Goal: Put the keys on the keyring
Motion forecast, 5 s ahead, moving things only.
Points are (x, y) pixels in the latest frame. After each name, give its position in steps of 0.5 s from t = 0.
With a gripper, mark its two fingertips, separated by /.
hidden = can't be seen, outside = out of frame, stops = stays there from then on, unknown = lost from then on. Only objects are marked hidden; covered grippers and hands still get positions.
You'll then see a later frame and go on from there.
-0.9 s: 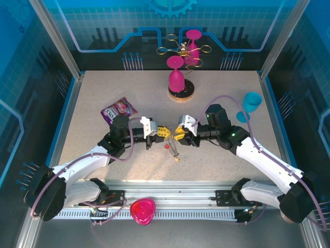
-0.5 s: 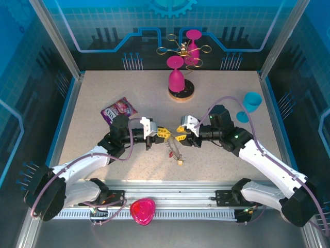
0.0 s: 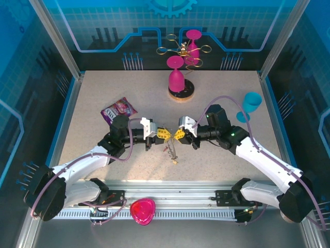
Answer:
key with red tag: (166, 149) (158, 152) (163, 153) (167, 153) (170, 152) (171, 150) (171, 149) (167, 151) (164, 152) (167, 149) (164, 152)
key with yellow tag: (175, 162) (163, 162) (166, 161) (168, 161) (167, 159) (164, 158) (163, 158) (167, 163) stops
key with yellow tag: (176, 136) (175, 137) (175, 135) (175, 134) (175, 133) (177, 133) (177, 133) (175, 136) (173, 138) (172, 139) (170, 141)
robot's right gripper: (175, 137)/(175, 136) (173, 139)/(173, 136) (173, 137)/(174, 134) (174, 135)/(174, 135) (171, 136)/(171, 135) (170, 137)/(170, 134) (175, 140)/(176, 135) (173, 137)/(174, 135) (171, 138)/(171, 137) (174, 137)/(175, 132) (173, 145)/(175, 138)

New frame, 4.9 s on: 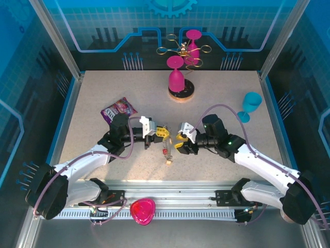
large metal keyring disc: (167, 142) (168, 143) (169, 142) (162, 141) (156, 141) (152, 140) (159, 140) (165, 140) stops
key with red tag: (165, 151) (162, 152) (166, 147) (161, 147) (157, 148) (153, 147) (153, 145) (153, 143) stops
key with yellow tag: (169, 162) (162, 163) (174, 160) (169, 158) (164, 157) (162, 156) (166, 157) (170, 159) stops
key with yellow tag: (170, 141) (172, 139) (173, 138) (165, 135) (157, 132) (154, 131) (169, 137) (183, 144) (189, 146) stops
robot's left gripper: (169, 134)/(169, 134) (169, 134)/(169, 134) (168, 134)/(168, 134) (167, 136)/(167, 136) (161, 122)/(166, 139) (114, 104)/(134, 109) (111, 113)/(130, 113) (108, 115)/(128, 116) (105, 118)/(123, 118) (107, 117)/(125, 117) (105, 114)/(122, 114)
robot's right gripper: (175, 146)/(177, 139) (170, 141)/(171, 136) (172, 138)/(172, 138) (174, 136)/(174, 136) (175, 135)/(176, 135) (147, 131)/(147, 131) (176, 141)/(176, 140) (204, 147)/(205, 139) (212, 122)/(222, 118) (213, 119)/(226, 116) (211, 116)/(228, 113)

